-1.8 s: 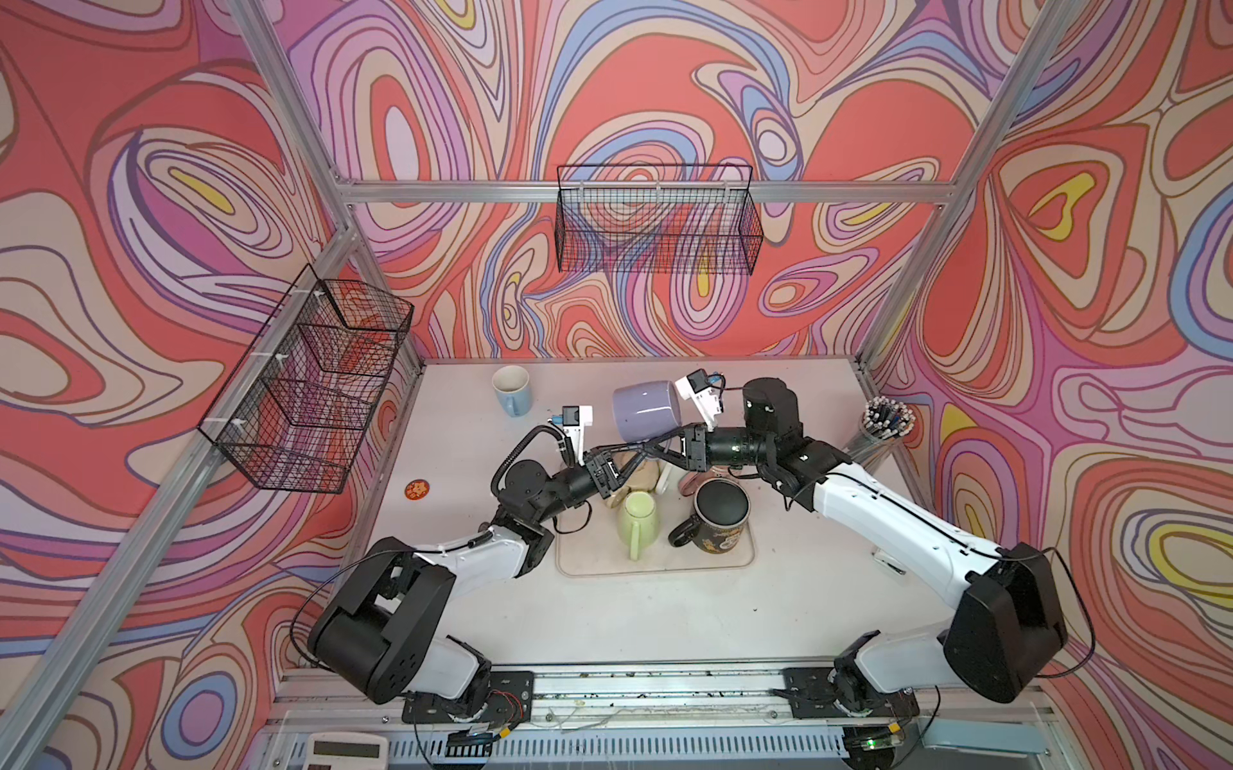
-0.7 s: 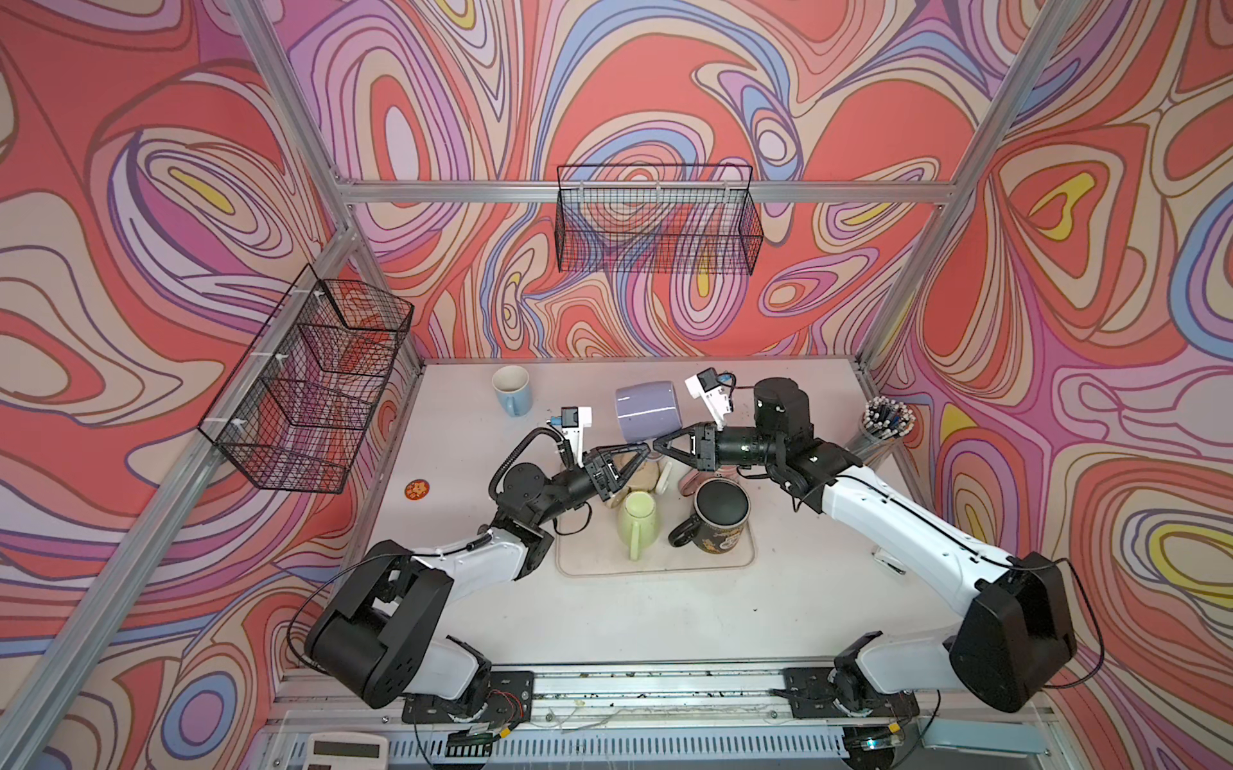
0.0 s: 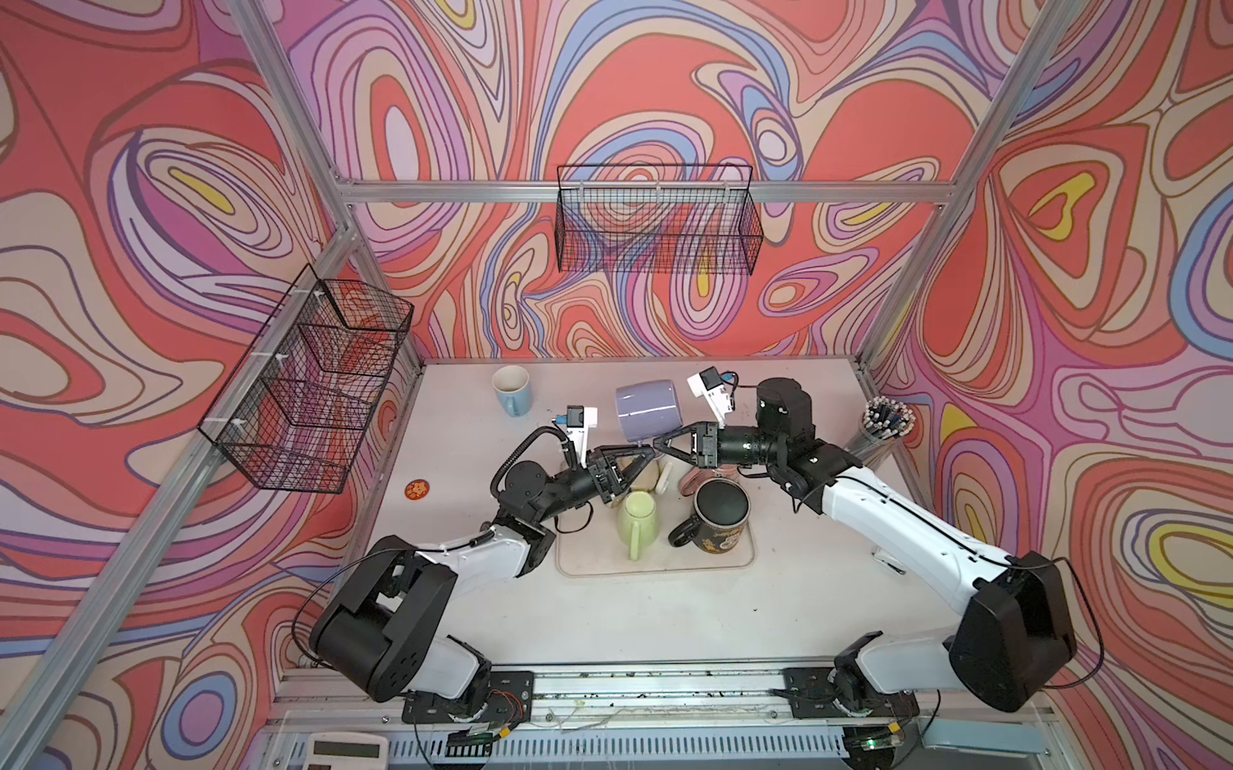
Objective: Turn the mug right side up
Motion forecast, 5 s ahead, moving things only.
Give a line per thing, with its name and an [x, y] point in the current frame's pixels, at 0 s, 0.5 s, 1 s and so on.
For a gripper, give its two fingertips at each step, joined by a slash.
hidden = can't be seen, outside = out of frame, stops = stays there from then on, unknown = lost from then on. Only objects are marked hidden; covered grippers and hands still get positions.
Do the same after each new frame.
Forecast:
purple mug: [647, 410] [649, 414] [630, 421] [611, 427] [595, 423] [586, 401] [576, 380] hidden hidden hidden hidden
robot's left gripper: [651, 450]/[654, 453] [652, 450]/[654, 452] [652, 451]/[653, 452] [634, 465]/[636, 466] [587, 457]/[591, 456] [576, 418]/[582, 417] [562, 388]/[569, 388] [559, 393]/[565, 394] [550, 395]/[556, 395] [546, 399]/[552, 399] [544, 404]/[550, 405]
robot's right gripper: [654, 443]/[656, 442] [655, 447]/[656, 446] [656, 447]/[657, 447] [651, 456]/[655, 454] [652, 452]/[656, 451] [656, 463]/[664, 463] [660, 472]/[680, 471] [635, 497]/[667, 484] stops

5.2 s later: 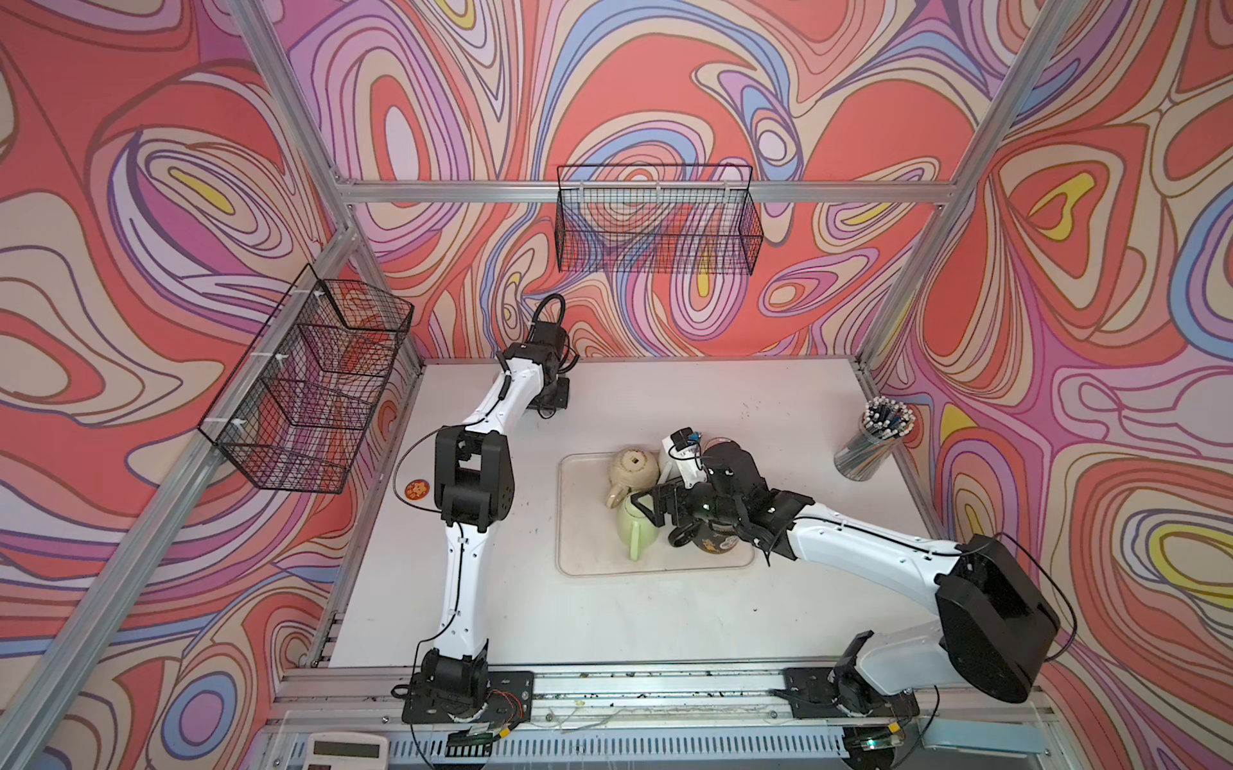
robot's left gripper: [544, 403]/[550, 403] [543, 408]/[549, 408] [540, 404]/[559, 407] [550, 385]/[582, 391] [571, 431]/[611, 448] [575, 486]/[613, 507] [568, 512]/[607, 523] [541, 522]/[590, 523] [507, 536]/[559, 523] [498, 545]/[546, 533] [503, 547]/[552, 537]
robot's right gripper: [632, 499]/[664, 486] [631, 500]/[664, 487] [632, 500]/[664, 487] [630, 496]/[664, 481] [659, 489]/[695, 474] [675, 496]/[711, 486] [654, 500]/[690, 492] [635, 535]/[674, 532] [612, 535]/[648, 534] [620, 532]/[649, 533] [632, 533]/[642, 534]

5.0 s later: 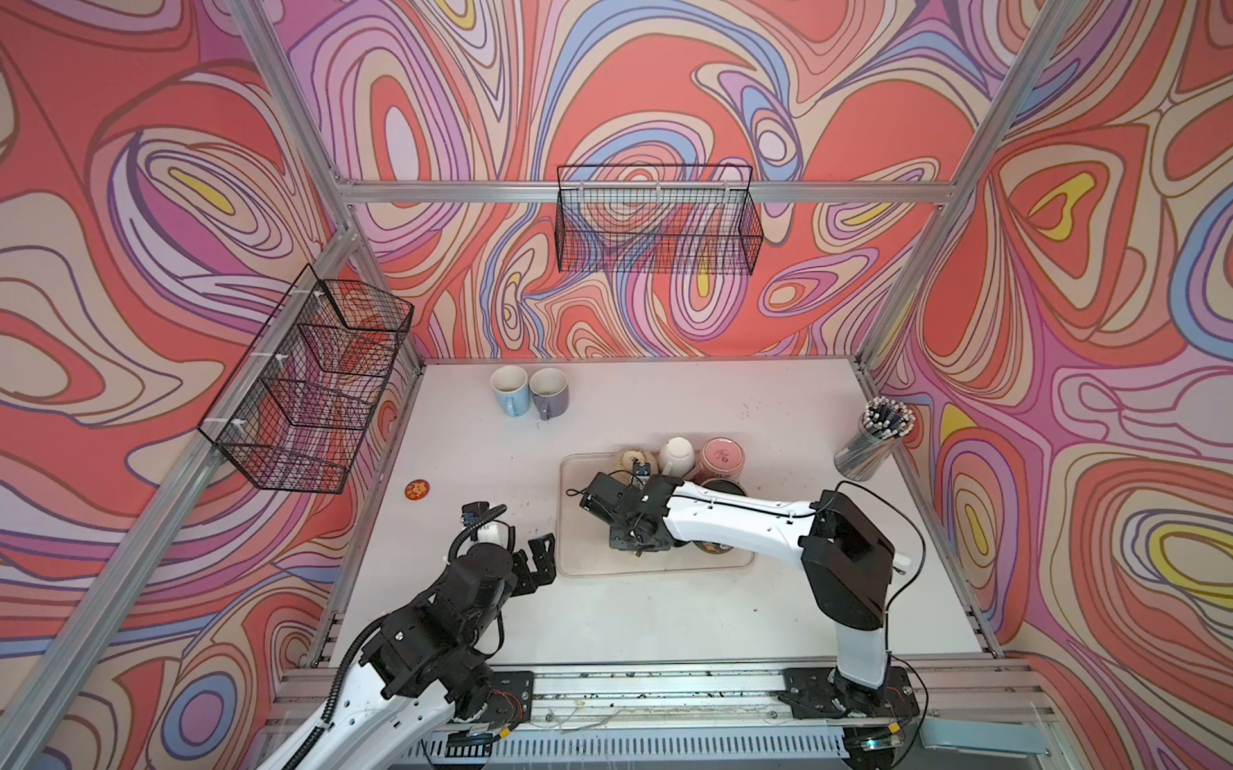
light green mug: hidden hidden hidden [630, 510] [642, 495] [644, 467] [641, 444] [631, 427] [624, 427] stops
robot's left gripper: [503, 547]/[552, 537] [509, 545]/[557, 536] [524, 543]/[568, 540] [523, 533]/[568, 530] [554, 520]/[596, 519] [585, 525]/[616, 526] [602, 512]/[622, 515] [611, 495]/[624, 498] [620, 471]/[628, 474] stops
robot's right gripper: [633, 533]/[641, 534] [635, 535]/[639, 535] [631, 543]/[636, 543] [635, 536]/[639, 535] [651, 522]/[654, 521] [650, 492]/[653, 491] [648, 467]/[650, 467] [638, 454]/[640, 454] [635, 455]/[636, 454] [635, 463]/[636, 463] [636, 467]/[637, 466]

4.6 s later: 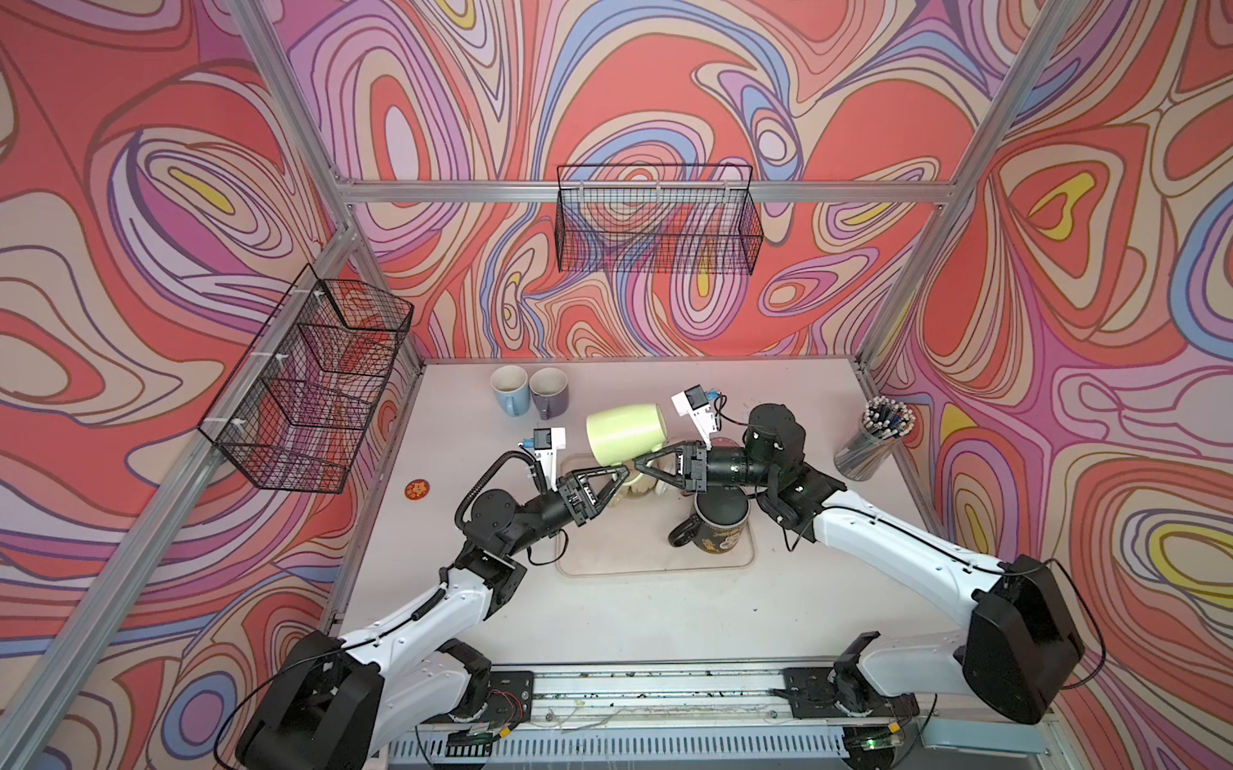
light green mug: [624, 435] [624, 436] [624, 436] [623, 435] [610, 447] [596, 455] [586, 447] [584, 437] hidden hidden hidden
robot's left gripper: [623, 469]/[627, 471] [625, 469]/[629, 470] [628, 470]/[630, 471] [627, 470]/[628, 470] [609, 477]/[612, 477] [595, 495]/[599, 494] [582, 469]/[589, 469] [579, 449]/[586, 449] [590, 419]/[597, 420] [588, 402]/[595, 403] [581, 403]/[587, 403]
robot's right gripper: [635, 464]/[636, 463] [636, 468]/[636, 467] [633, 469]/[634, 468] [632, 467]/[632, 466] [623, 487]/[630, 479] [631, 486]/[643, 474] [642, 481]/[667, 463] [649, 481]/[679, 466] [647, 487]/[680, 476] [646, 493]/[679, 483] [644, 494]/[677, 486]

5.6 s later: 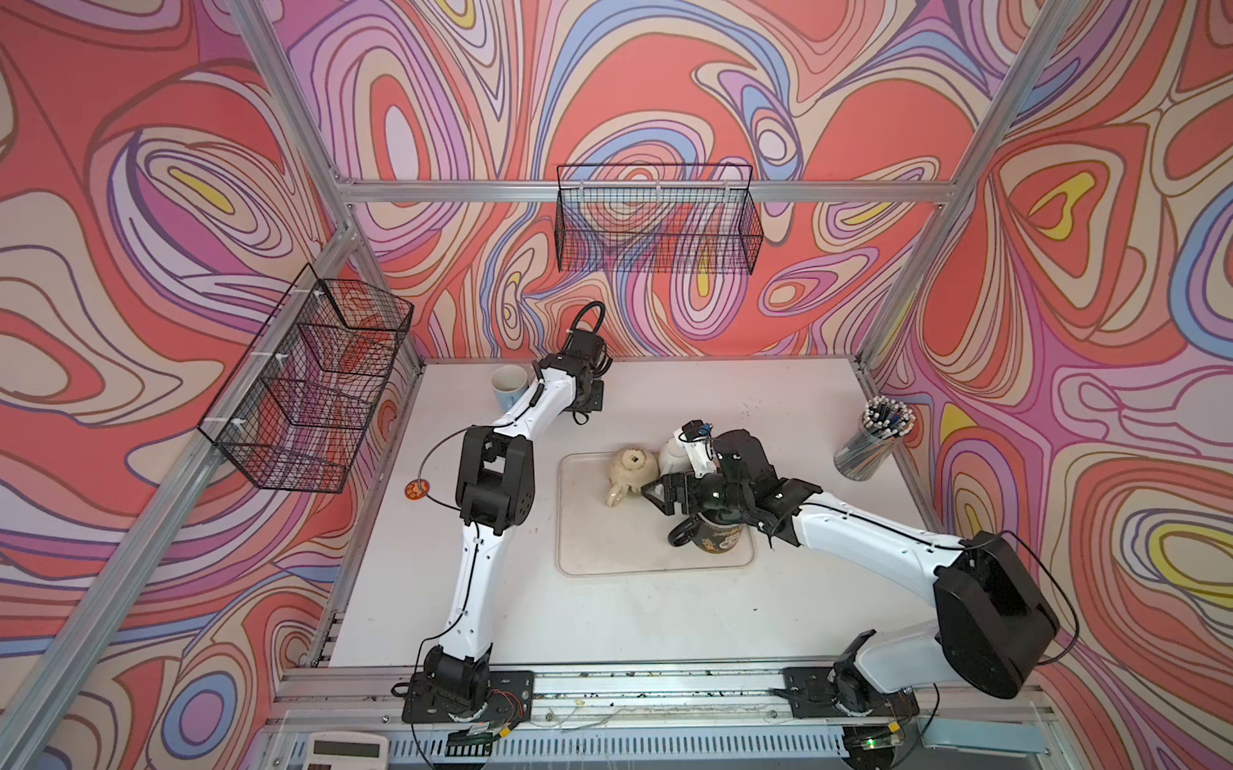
robot's left gripper: [579, 402]/[585, 402] [574, 397]/[589, 398] [573, 376]/[592, 377] [553, 412]/[574, 410] [552, 485]/[570, 482] [542, 502]/[561, 499] [507, 523]/[555, 513] stops
robot's right gripper: [642, 491]/[675, 484] [642, 491]/[674, 484] [644, 489]/[677, 482] [654, 489]/[691, 484] [649, 499]/[688, 495] [636, 502]/[678, 502] [621, 510]/[662, 513] [599, 497]/[641, 505] [613, 495]/[648, 503] [630, 504]/[655, 508] [635, 497]/[653, 498]

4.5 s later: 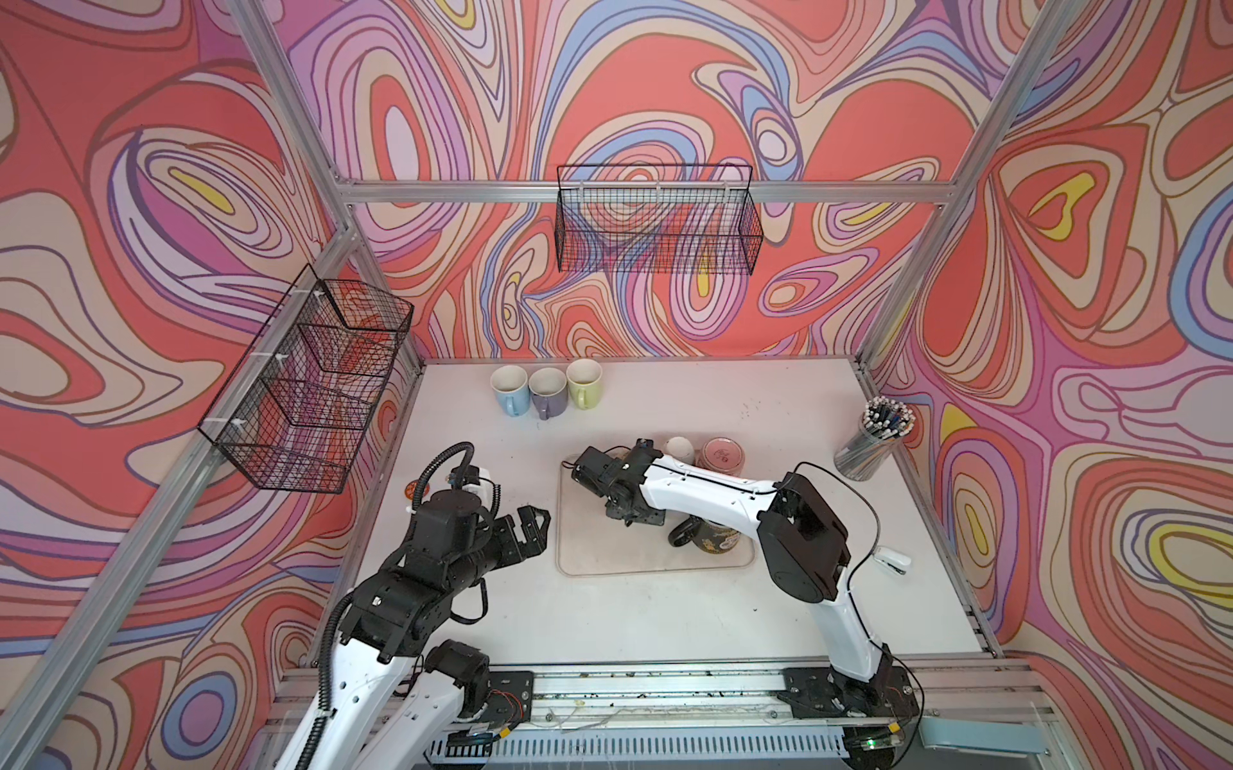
round beige mug: hidden hidden hidden hidden hidden hidden [618, 472] [616, 469] [613, 465] [610, 450] [613, 429]
robot's left gripper: [499, 530]/[547, 515] [501, 530]/[548, 515] [506, 531]/[553, 516] [512, 529]/[558, 516] [517, 530]/[562, 518] [518, 527]/[563, 517] [529, 539]/[567, 529] [553, 529]/[583, 519] [572, 513]/[593, 505] [588, 512]/[601, 509] [594, 499]/[612, 494]
robot's right gripper: [630, 504]/[655, 508] [635, 497]/[653, 498] [633, 493]/[647, 493] [632, 492]/[642, 491] [633, 488]/[639, 487] [633, 488]/[639, 487] [627, 491]/[633, 491] [627, 483]/[632, 483] [628, 471]/[632, 472] [628, 461]/[631, 463] [634, 438]/[637, 439]

